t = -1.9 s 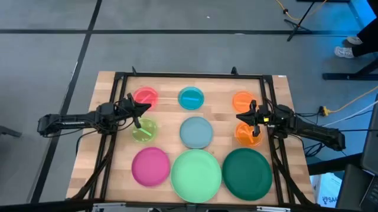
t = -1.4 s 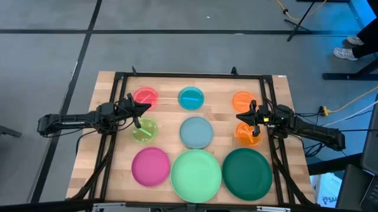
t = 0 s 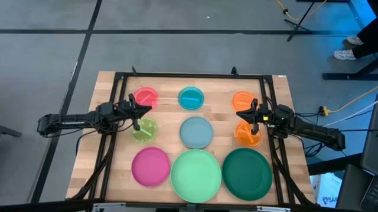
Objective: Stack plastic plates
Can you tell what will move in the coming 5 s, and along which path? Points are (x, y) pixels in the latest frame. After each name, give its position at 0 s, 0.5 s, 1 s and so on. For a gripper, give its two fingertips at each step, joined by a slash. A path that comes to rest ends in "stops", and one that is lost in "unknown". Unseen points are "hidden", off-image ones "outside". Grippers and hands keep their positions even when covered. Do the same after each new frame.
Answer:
robot's left gripper: (152, 108)/(152, 108) (157, 110)/(157, 110) (167, 115)/(167, 115) (173, 123)/(173, 123) (174, 121)/(174, 123) (179, 121)/(180, 128) (186, 123)/(187, 129) (187, 143)/(187, 149) (184, 144)/(185, 150) (182, 148)/(183, 154) (182, 149)/(183, 154)
robot's right gripper: (236, 113)/(237, 113) (239, 106)/(239, 106) (239, 105)/(239, 105) (239, 105)/(239, 105) (238, 109)/(238, 108) (236, 117)/(236, 113) (235, 117)/(235, 111) (232, 113)/(232, 108) (233, 109)/(234, 104) stops

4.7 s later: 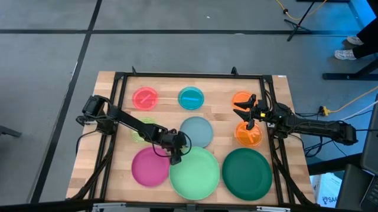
large light green plate: (194, 173) (193, 173) (188, 175) (188, 175) (196, 175) (214, 159) (225, 157) (238, 163) (242, 168) (235, 174) (234, 174)
large dark green plate: (247, 174) (247, 174) (247, 174) (247, 174) (247, 174) (247, 174) (247, 174) (247, 174) (247, 174) (236, 174) hidden
robot's left gripper: (182, 148)/(183, 154) (183, 150)/(184, 153) (185, 151)/(185, 152) (186, 151)/(186, 152) (196, 148)/(196, 148) (209, 134)/(209, 134) (217, 131)/(217, 132) (233, 138)/(233, 138) (238, 143)/(238, 143) (237, 142)/(237, 145) (231, 144)/(231, 148)
robot's right gripper: (233, 109)/(234, 104) (233, 109)/(234, 104) (233, 109)/(234, 104) (234, 106)/(235, 101) (235, 104)/(236, 100) (237, 102)/(237, 98) (243, 98)/(242, 94) (246, 94)/(244, 91) (246, 93)/(245, 90) (245, 93)/(244, 91) (242, 95)/(242, 93)

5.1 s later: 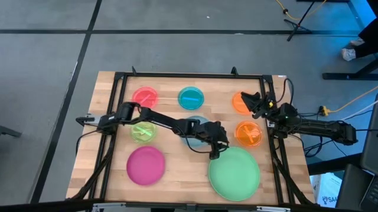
magenta plate: (145, 165) (145, 165) (145, 165) (145, 165) (145, 165) (145, 165) (145, 165) (145, 165) (145, 165) (150, 167) (162, 170)
robot's left gripper: (228, 144)/(228, 148) (211, 141)/(210, 145) (198, 135)/(198, 140) (199, 132)/(199, 137) (198, 131)/(198, 138) (191, 130)/(191, 137) (189, 141)/(188, 147) (164, 144)/(163, 150) (157, 146)/(156, 152) (157, 149)/(157, 152) (165, 151)/(165, 152)
robot's right gripper: (241, 96)/(241, 93) (240, 96)/(241, 92) (239, 97)/(240, 93) (238, 98)/(239, 94) (231, 102)/(234, 96) stops

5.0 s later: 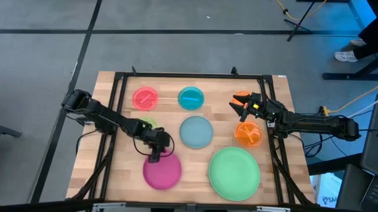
magenta plate: (162, 170) (194, 163) (221, 166) (229, 171) (237, 175) (236, 175) (233, 173) stops
gray-blue plate: (196, 132) (196, 132) (196, 132) (196, 132) (196, 132) (196, 132) (196, 132) (196, 132) (196, 132) (198, 134) (206, 138)
robot's left gripper: (165, 151)/(165, 152) (193, 143)/(193, 144) (219, 145)/(219, 146) (226, 149)/(226, 150) (225, 147)/(225, 151) (217, 147)/(216, 152) (199, 144)/(198, 148) (190, 144)/(189, 149) (190, 143)/(189, 147) (190, 145)/(190, 146) (200, 153)/(200, 154)

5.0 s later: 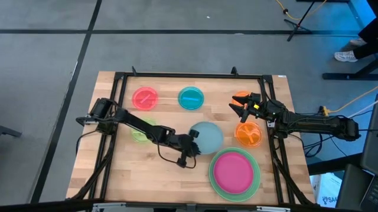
gray-blue plate: (206, 138) (221, 158) (231, 164) (231, 166) (231, 169) stops
robot's left gripper: (200, 153)/(200, 154) (209, 172)/(209, 172) (218, 178)/(218, 179) (219, 182)/(219, 182) (221, 177)/(219, 180) (201, 164)/(199, 169) (178, 153)/(178, 158) (161, 139)/(162, 143) (153, 137)/(154, 141) stops

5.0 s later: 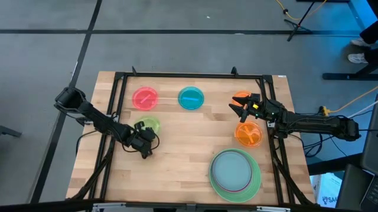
small translucent lime plate: (147, 128) (165, 134) (182, 141) (204, 153) (225, 164) (228, 167) (232, 171) stops
robot's left gripper: (152, 138)/(152, 140) (158, 139)/(158, 140) (177, 150)/(177, 150) (192, 161)/(192, 161) (213, 173)/(213, 173) (216, 176)/(216, 176) (212, 164)/(210, 168) (201, 140)/(200, 144) (186, 116)/(186, 121) (184, 108)/(184, 112) (186, 106)/(186, 109)

